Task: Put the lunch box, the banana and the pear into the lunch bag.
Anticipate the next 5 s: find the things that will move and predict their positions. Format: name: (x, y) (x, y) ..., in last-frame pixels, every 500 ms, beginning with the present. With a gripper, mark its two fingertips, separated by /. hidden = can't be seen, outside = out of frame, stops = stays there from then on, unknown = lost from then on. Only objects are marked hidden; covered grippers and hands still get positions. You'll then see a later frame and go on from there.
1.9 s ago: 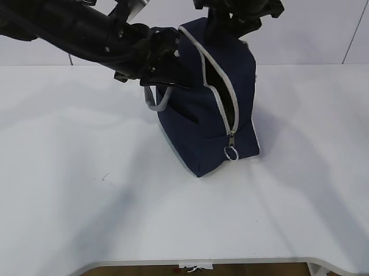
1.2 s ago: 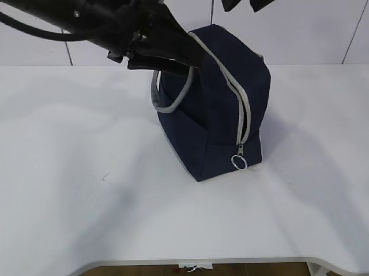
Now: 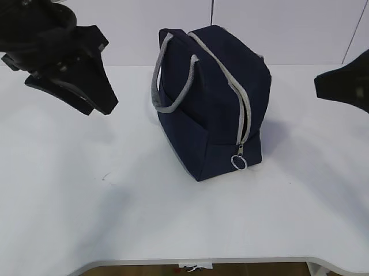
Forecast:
robot's right gripper: (317, 89)/(346, 77) (285, 67)/(313, 55) (268, 122)/(294, 106) (261, 172)/(284, 157) (238, 182)/(259, 169) (227, 183)/(246, 171) (227, 178)/(247, 167) (232, 173)/(244, 167) (233, 173)/(243, 168) (236, 171)/(240, 169) (238, 170)/(238, 170)

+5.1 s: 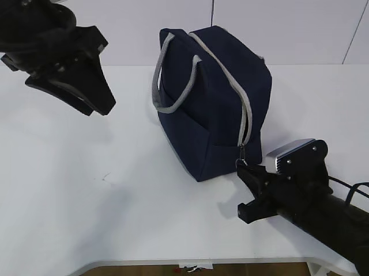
navy lunch bag with grey handles: (212, 102) (211, 102) (210, 100) (209, 98) (208, 96) (208, 93) (207, 90) (206, 87) (205, 82) (201, 81) (193, 83)
robot's left gripper: (99, 111)/(114, 111) (99, 111)/(114, 111) (99, 111)/(114, 111) (99, 111)/(114, 111) (101, 111)/(115, 111) (101, 111)/(116, 111) (102, 111)/(116, 111) (103, 111)/(117, 111) (102, 111)/(117, 111) (97, 111)/(112, 112) (91, 111)/(105, 112)
robot's right gripper: (240, 173)/(240, 173) (242, 158)/(242, 158) (249, 139)/(249, 139) (248, 132)/(248, 132) (239, 121)/(239, 121) (240, 101)/(240, 101) (237, 75)/(237, 75) (234, 42)/(234, 42) (227, 19)/(228, 19) (217, 17)/(217, 17) (192, 1)/(193, 1)

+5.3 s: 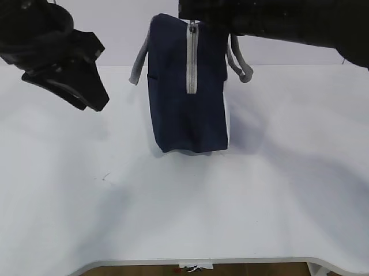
navy lunch bag with grey handles: (189, 85) (187, 80) (185, 77) (183, 77) (178, 83) (173, 87) (168, 91) (161, 95) (157, 100) (154, 106) (153, 108)
robot's left gripper: (92, 107)/(106, 109) (129, 89)/(153, 91) (147, 80)/(170, 81) (163, 85)/(167, 85) (139, 97)/(139, 97) (119, 102)/(119, 102) (113, 100)/(113, 100) (104, 98)/(104, 98) (100, 106)/(100, 106) (96, 102)/(106, 109) (99, 70)/(116, 78)
robot's right gripper: (191, 4)/(191, 4) outside outside outside outside outside outside (200, 1)/(200, 1) (207, 8)/(207, 8) (195, 13)/(195, 13) (194, 16)/(194, 16)

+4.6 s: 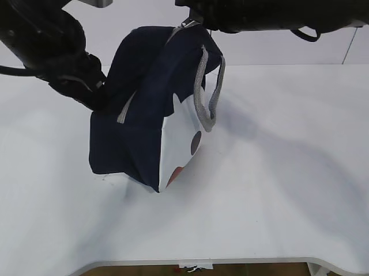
navy lunch bag with grey handles: (153, 108) (153, 109) (152, 111) (135, 113) (121, 118) (111, 126) (108, 129) (106, 131) (103, 132) (102, 133) (101, 134)
robot's left gripper: (92, 98)/(107, 107) (110, 57)/(128, 64) (133, 53)/(151, 59) (112, 62)/(113, 62) (78, 61)/(78, 61) (69, 72)/(70, 72) (57, 88)/(57, 88) (26, 89)/(47, 105) (40, 9)/(66, 23) (106, 28)/(127, 40) (98, 15)/(117, 21)
robot's right gripper: (194, 14)/(194, 14) (194, 16)/(194, 16) (192, 16)/(192, 16) (192, 17)/(192, 17) (196, 28)/(196, 28) (206, 47)/(206, 47) (203, 59)/(203, 59) (197, 53)/(197, 53) (193, 46)/(193, 46) (193, 48)/(193, 48) (192, 51)/(192, 51)

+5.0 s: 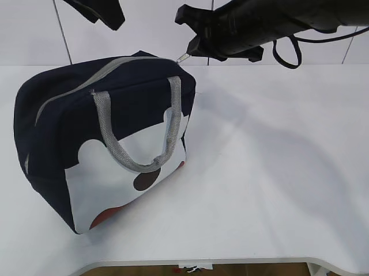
navy lunch bag with grey handles: (101, 134) (101, 135) (101, 135) (102, 134) (101, 133) (113, 131) (124, 129) (128, 121) (128, 116) (127, 119) (126, 124)
robot's left gripper: (98, 17)/(118, 25) (97, 6)/(112, 6) (129, 41)/(143, 41) (139, 68)/(152, 69) (145, 66)/(145, 66) (153, 54)/(154, 54) (158, 50)/(158, 50) (151, 37)/(152, 38) (149, 34)/(149, 34) (149, 37)/(150, 37) (151, 46)/(152, 46)
robot's right gripper: (192, 51)/(192, 51) (192, 52)/(192, 52) (192, 52)/(192, 52) (192, 52)/(192, 52) (192, 50)/(192, 50) (202, 48)/(202, 48) (208, 56)/(208, 56) (209, 64)/(209, 64) (210, 72)/(210, 72) (209, 72)/(211, 73) (210, 75)/(225, 81)

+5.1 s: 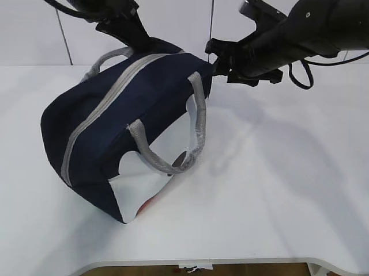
robot's left gripper: (152, 49)/(152, 49) (154, 55)/(156, 55) (150, 44)/(168, 48) (98, 7)/(122, 13) (28, 1)/(55, 9) outside outside stops
robot's right gripper: (210, 74)/(225, 80) (219, 70)/(236, 73) (241, 72)/(260, 70) (266, 80)/(286, 76) (294, 88)/(316, 81) (329, 104)/(353, 96) outside outside stops

